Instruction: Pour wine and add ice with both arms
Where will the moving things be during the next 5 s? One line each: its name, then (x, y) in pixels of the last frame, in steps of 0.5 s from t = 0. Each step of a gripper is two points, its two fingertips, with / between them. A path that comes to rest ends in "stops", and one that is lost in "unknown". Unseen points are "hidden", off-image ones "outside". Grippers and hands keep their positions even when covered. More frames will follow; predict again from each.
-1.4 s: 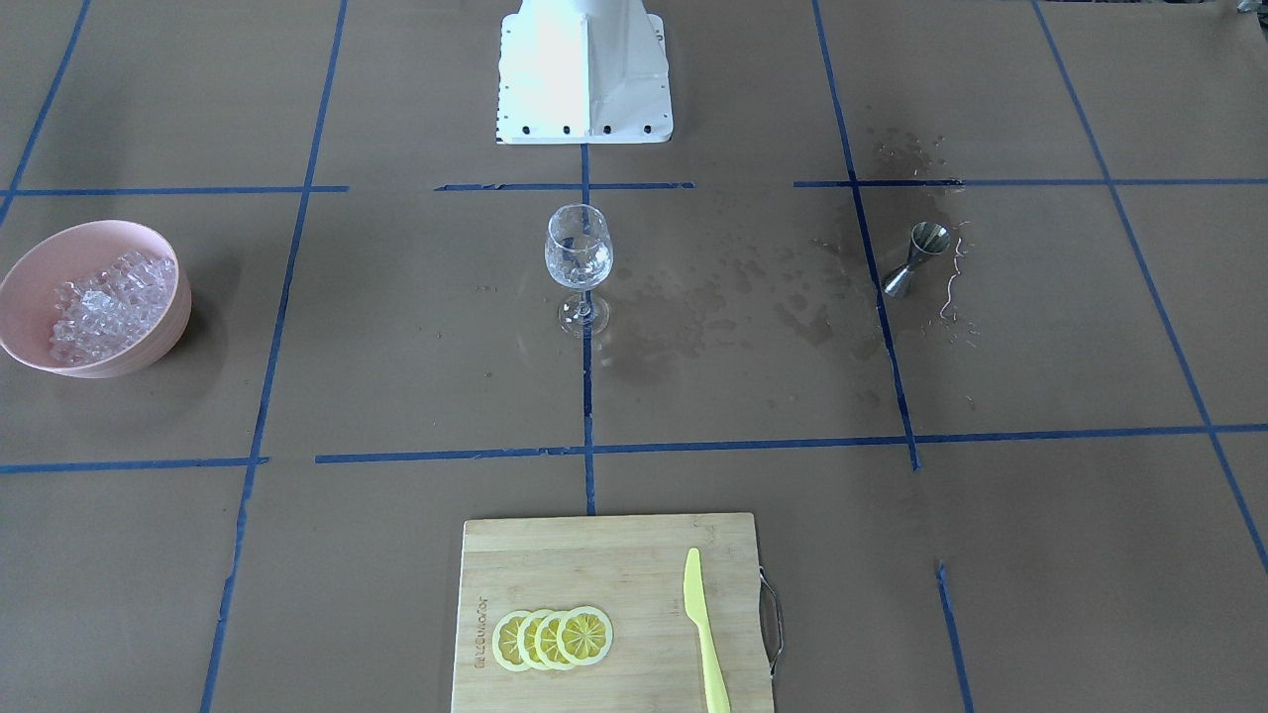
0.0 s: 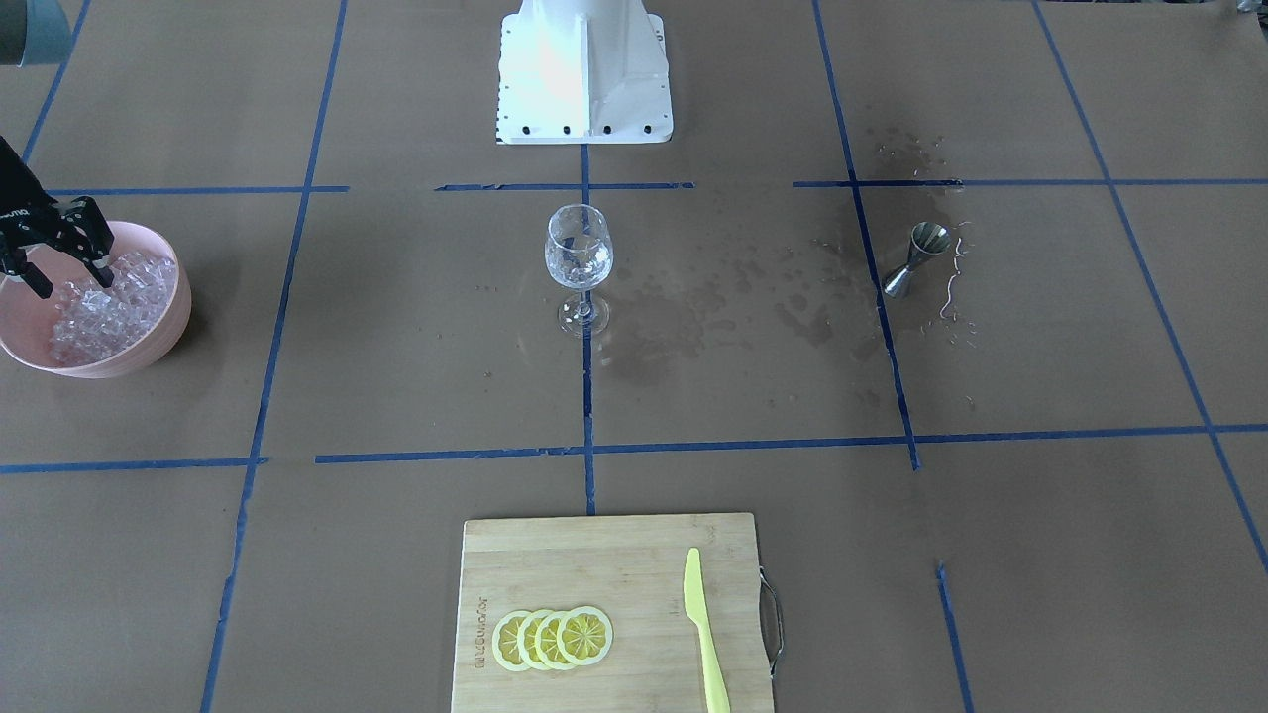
clear ice cube: (95, 297) (95, 297) (95, 297) (95, 297) (96, 294) (97, 291) (147, 280) (248, 262) (356, 244) (496, 223) (576, 223)
robot's right gripper: (92, 275)/(34, 284) (100, 279)/(45, 288) (103, 282)/(52, 290) (101, 285)/(54, 292) (101, 287)/(62, 294) (97, 288)/(79, 291) (105, 268)/(87, 272) (188, 260)/(168, 265) (371, 222)/(350, 226) (526, 202)/(507, 204) (592, 206)/(572, 207)

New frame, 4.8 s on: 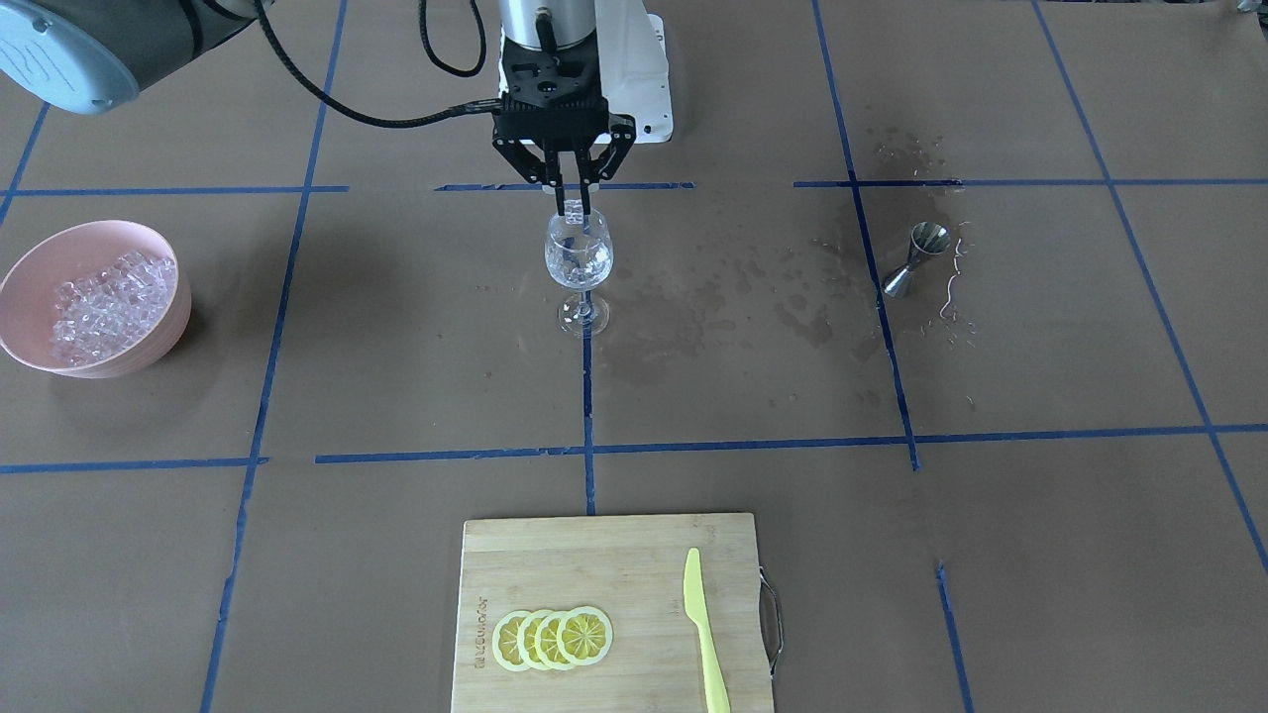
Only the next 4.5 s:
clear ice cube: (575, 212) (577, 238) (578, 257) stops
robot's right gripper: (576, 203)/(557, 204) (592, 210)/(569, 211) (588, 218)/(549, 218) (554, 239)/(465, 242) (335, 283)/(232, 299) (19, 300)/outside outside outside outside outside

